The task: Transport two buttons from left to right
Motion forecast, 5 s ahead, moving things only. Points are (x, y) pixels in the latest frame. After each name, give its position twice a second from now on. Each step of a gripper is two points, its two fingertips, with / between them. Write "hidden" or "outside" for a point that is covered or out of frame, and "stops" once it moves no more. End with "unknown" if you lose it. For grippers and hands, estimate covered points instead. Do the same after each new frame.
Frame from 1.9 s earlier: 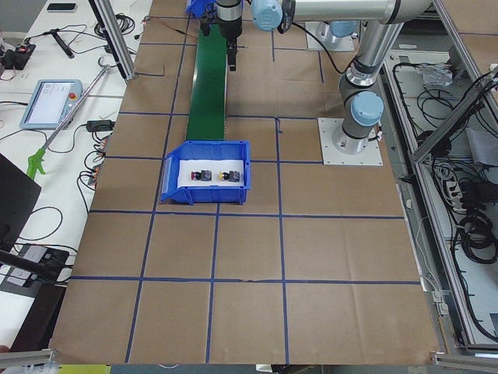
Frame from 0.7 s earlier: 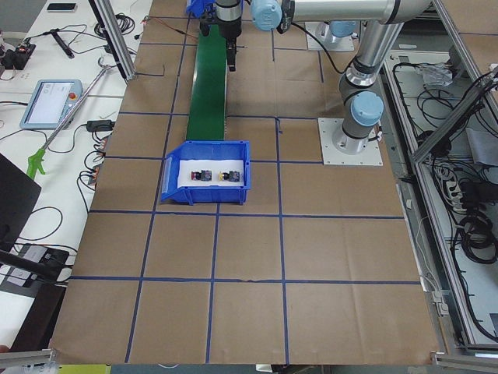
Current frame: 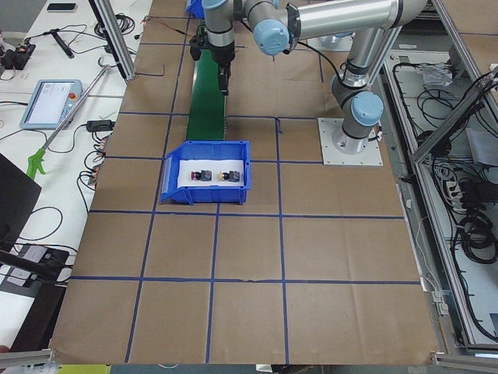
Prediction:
yellow push button: (230, 176) (230, 176) (230, 176) (230, 176) (230, 176) (230, 176) (230, 176) (229, 175) (226, 169) (223, 162) (219, 154)
robot's left gripper: (226, 95)/(228, 77) (232, 133)/(234, 112) (235, 158)/(237, 136) (230, 163)/(232, 142) (228, 172)/(229, 151) (228, 180)/(230, 161) (230, 185)/(231, 166) (230, 185)/(231, 167) (231, 182)/(231, 173) (227, 176)/(228, 167) (222, 162)/(223, 152)

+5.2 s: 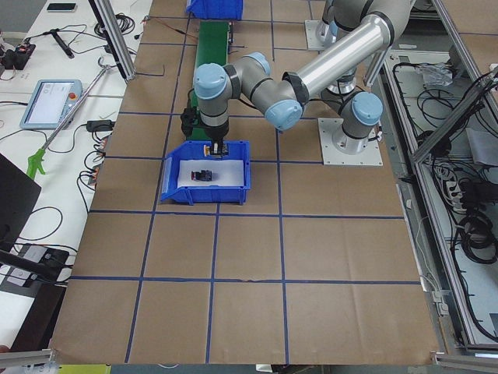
yellow push button: (216, 150) (208, 122) (199, 94) (201, 99) (203, 104) (204, 106) (205, 104) (205, 100) (205, 97) (205, 93) hidden
robot's left gripper: (219, 157)/(220, 147) (205, 123)/(207, 115) (202, 101)/(203, 94) (202, 105)/(203, 98) (206, 112)/(208, 105) (206, 113)/(208, 105) (197, 105)/(201, 90) (200, 84)/(204, 69) (207, 79)/(211, 63) (204, 97)/(209, 80) (205, 134)/(210, 114)

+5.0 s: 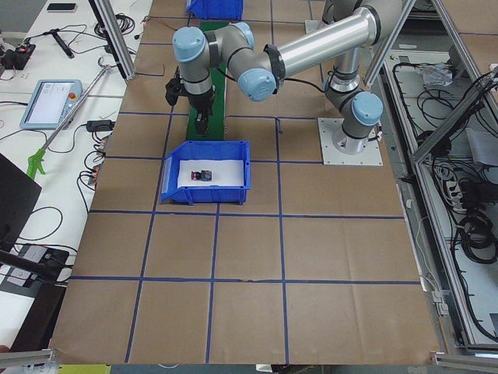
yellow push button: hidden hidden hidden (207, 78) (207, 75) (208, 72) (208, 68) (208, 66) hidden hidden hidden
red push button: (202, 175) (202, 175) (202, 175) (202, 175) (202, 175) (201, 175) (200, 173) (200, 165) (200, 147) (201, 129) (203, 115)
robot's left gripper: (206, 137)/(210, 117) (202, 156)/(206, 134) (199, 170)/(202, 150) (198, 180)/(202, 161) (197, 184)/(200, 165) (197, 184)/(200, 167) (197, 179)/(198, 172) (193, 173)/(194, 166) (198, 154)/(200, 146) (198, 137)/(199, 129) (196, 113)/(197, 107)

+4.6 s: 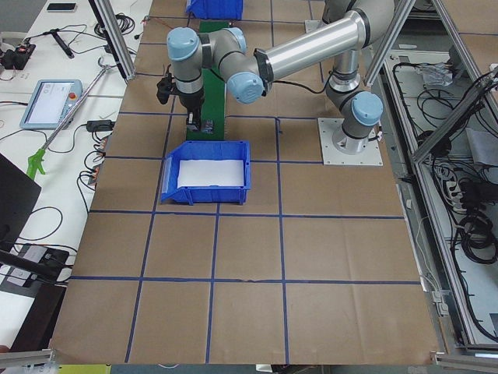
red push button: (202, 125) (203, 112) (204, 105) (203, 111) (202, 117) (203, 115) (203, 112) (203, 108) (203, 105) (204, 101) (204, 97)
robot's left gripper: (197, 132)/(198, 124) (196, 110)/(197, 103) (200, 112)/(201, 106) (199, 122)/(199, 117) (198, 123)/(199, 117) (195, 119)/(197, 108) (194, 107)/(197, 92) (211, 85)/(214, 70) (229, 74)/(230, 58) (236, 74)/(237, 58) (236, 74)/(237, 58)
robot's right gripper: outside outside (216, 10)/outside (209, 21)/(212, 14) (208, 33)/(211, 26) (204, 39)/(207, 30) (207, 43)/(210, 35) (211, 45)/(213, 38) (211, 37)/(212, 33) (213, 0)/outside outside

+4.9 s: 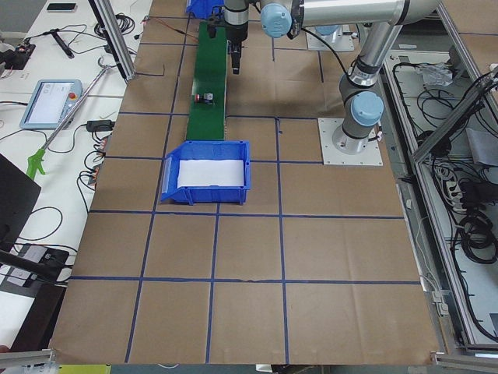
red push button: (204, 98) (204, 95) (205, 91) (205, 88) (205, 85) (206, 81) (206, 78) (206, 75) (206, 71) (207, 68) (207, 65)
robot's right gripper: outside outside outside (230, 0)/outside (232, 4)/(232, 1) (229, 3)/outside outside outside outside outside outside

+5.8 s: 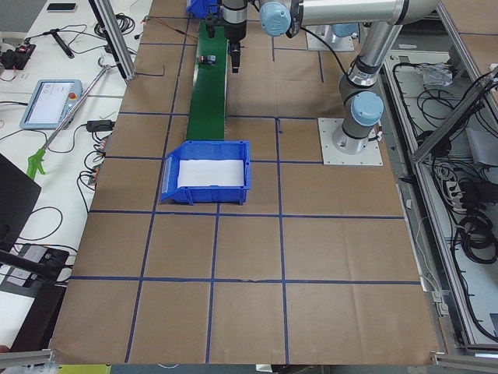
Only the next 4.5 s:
red push button: (207, 60) (207, 57) (208, 54) (208, 50) (208, 47) (209, 44) (209, 42) hidden hidden hidden
robot's right gripper: (220, 5)/outside (220, 7)/outside (217, 15)/(220, 5) (211, 27)/(215, 17) (204, 37)/(207, 27) (205, 43)/(208, 34) (209, 47)/(212, 38) (210, 44)/(211, 38) (210, 27)/(211, 22) outside

